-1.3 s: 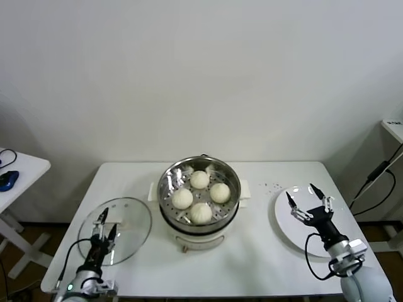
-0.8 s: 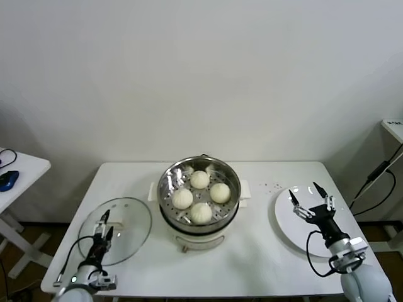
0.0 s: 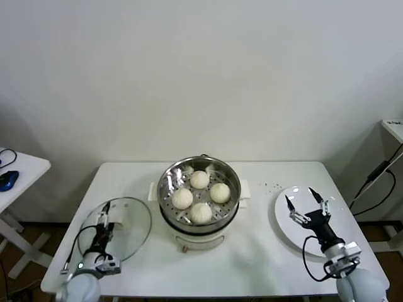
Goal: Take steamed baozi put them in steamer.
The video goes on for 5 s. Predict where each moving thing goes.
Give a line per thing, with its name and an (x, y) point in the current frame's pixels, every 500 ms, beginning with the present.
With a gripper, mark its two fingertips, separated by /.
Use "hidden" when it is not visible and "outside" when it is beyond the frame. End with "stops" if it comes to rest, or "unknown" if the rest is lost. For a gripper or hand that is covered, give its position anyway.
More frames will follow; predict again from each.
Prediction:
glass lid with white handle: (115, 231) (115, 230) (115, 229) (111, 231) (102, 228) (96, 221) (119, 210) (153, 200) (180, 191) (193, 189) (200, 190)
robot's left gripper: (107, 203)/(112, 219) (106, 201)/(111, 216) (109, 206)/(112, 214) (109, 212)/(110, 213) (96, 207)/(97, 209) (82, 198)/(83, 199) (106, 187)/(107, 188) (143, 174)/(144, 176) (171, 166)/(172, 168) (186, 163)/(187, 164) (196, 163)/(196, 165)
robot's right gripper: (313, 189)/(288, 196) (310, 193)/(286, 199) (309, 195)/(285, 201) (310, 195)/(286, 201) (310, 191)/(287, 199) (309, 188)/(286, 196) (312, 190)/(289, 197) (316, 194)/(293, 200) (320, 194)/(297, 199) (317, 190)/(294, 196) (309, 186)/(288, 194)

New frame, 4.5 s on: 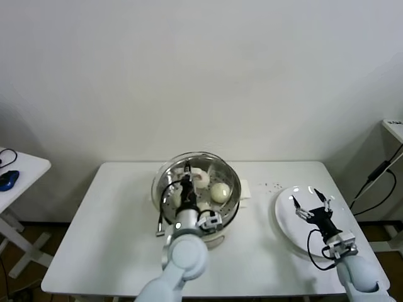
robot's left gripper: (185, 163)/(186, 164) (195, 163)/(196, 165) (195, 164)/(195, 166) (196, 164)/(196, 166) (197, 165)/(197, 167) (197, 165)/(197, 167) (197, 164)/(197, 167) (195, 157)/(196, 172) (193, 158)/(196, 177) (187, 162)/(192, 182) (162, 171)/(173, 190)
robot's right gripper: (317, 190)/(295, 196) (309, 187)/(288, 194) (307, 185)/(286, 192) (306, 184)/(285, 191) (304, 181)/(283, 189) (305, 180)/(284, 188) (304, 179)/(283, 187) (303, 180)/(282, 188) (301, 180)/(281, 188) (300, 181)/(279, 189) (303, 181)/(282, 189)

